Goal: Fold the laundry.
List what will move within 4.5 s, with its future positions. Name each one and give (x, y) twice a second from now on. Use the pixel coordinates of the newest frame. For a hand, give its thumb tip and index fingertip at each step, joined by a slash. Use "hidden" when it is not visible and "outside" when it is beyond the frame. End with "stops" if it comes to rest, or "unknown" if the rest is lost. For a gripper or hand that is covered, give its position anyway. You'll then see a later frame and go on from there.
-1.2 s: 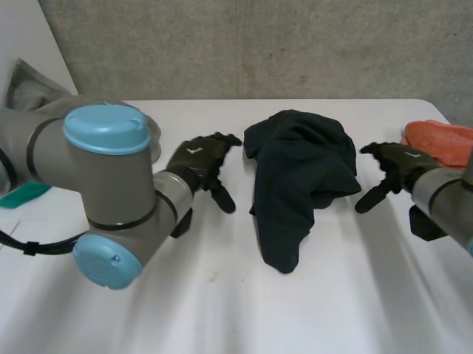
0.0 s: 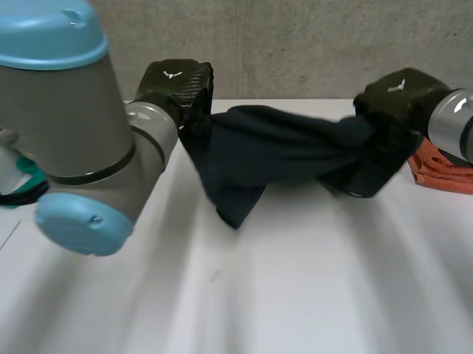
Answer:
dark navy shorts: (290, 156) (270, 135) (247, 114) (254, 183) (256, 182) (254, 177) (254, 168) (252, 174) (219, 22) (247, 161)
left robot hand: (201, 130)/(207, 117) (181, 121)/(187, 104) (161, 122)/(167, 103) (158, 230)/(173, 192) (167, 260)/(184, 213) (177, 235)/(189, 207) (171, 193)/(182, 172) (139, 129)/(150, 113) outside (160, 236)/(171, 211)
right robot hand: (375, 135)/(361, 119) (353, 139)/(335, 122) (335, 142)/(313, 123) (363, 233)/(341, 198) (362, 237)/(341, 200) (348, 218)/(330, 192) (345, 192)/(336, 172) (383, 139)/(370, 123) outside (353, 224)/(333, 201)

